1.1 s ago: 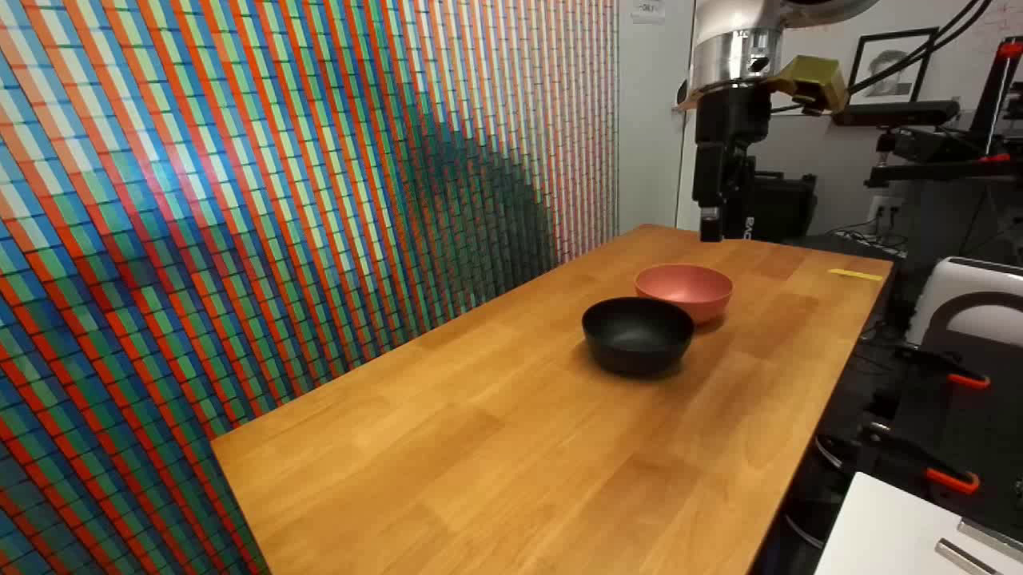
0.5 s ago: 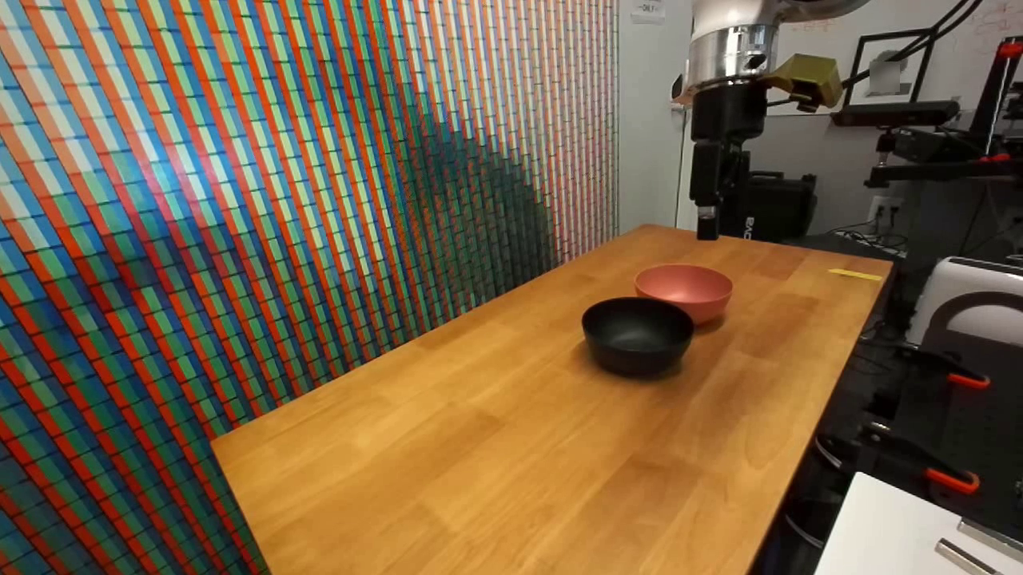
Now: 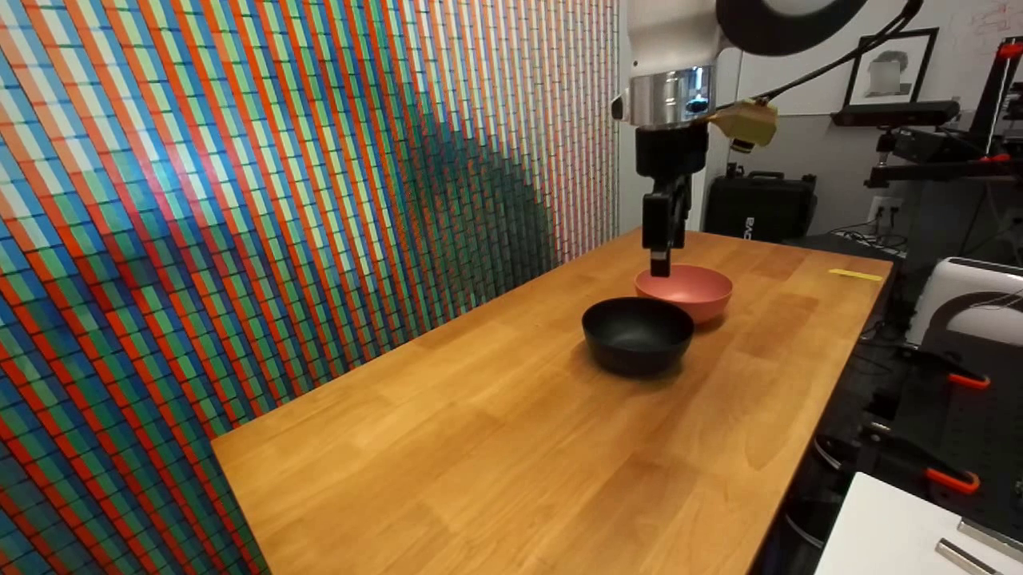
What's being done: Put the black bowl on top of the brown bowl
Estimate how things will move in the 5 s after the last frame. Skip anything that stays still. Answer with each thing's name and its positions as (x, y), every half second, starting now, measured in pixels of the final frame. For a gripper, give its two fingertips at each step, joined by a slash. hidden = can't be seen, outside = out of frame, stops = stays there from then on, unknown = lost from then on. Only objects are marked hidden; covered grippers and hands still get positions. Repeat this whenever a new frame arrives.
black bowl: (638, 335) (636, 335) (634, 335) (625, 333) (613, 315) (619, 258) (642, 228) (673, 240) (699, 253) (692, 271) (684, 289)
gripper: (674, 248)/(660, 276) (633, 301)/(624, 339) (610, 344)/(603, 375) (606, 358)/(604, 366) (605, 350)/(604, 352) (596, 271)/(595, 273) (635, 238)/(634, 239) (678, 260)/(677, 262) (679, 271)/(677, 273) (672, 279)/(668, 283) (672, 262)/(656, 283)

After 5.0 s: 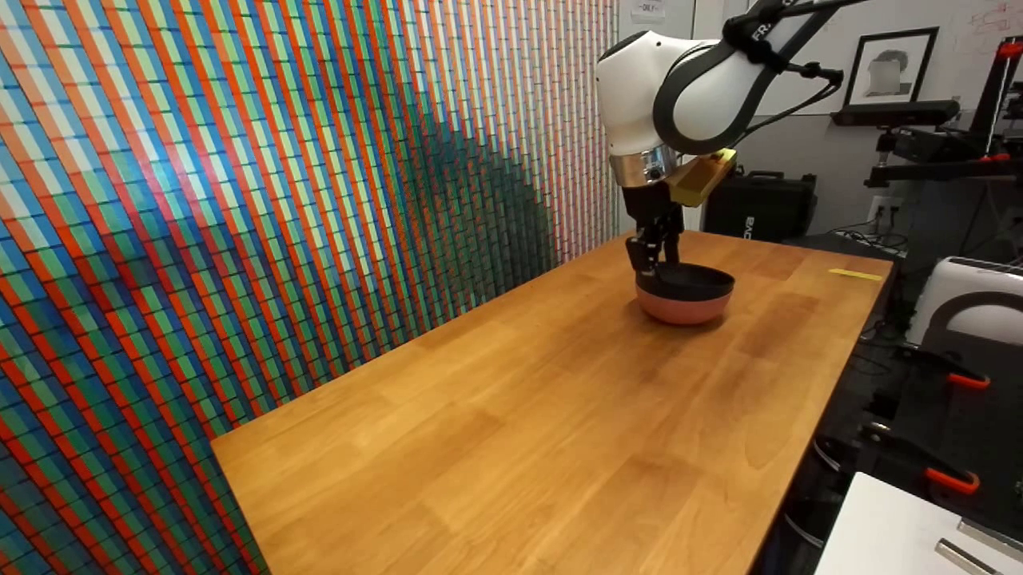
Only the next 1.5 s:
gripper: (672, 262)/(656, 283) (653, 206)/(629, 231) (655, 153)/(630, 167) (687, 127)/(663, 137)

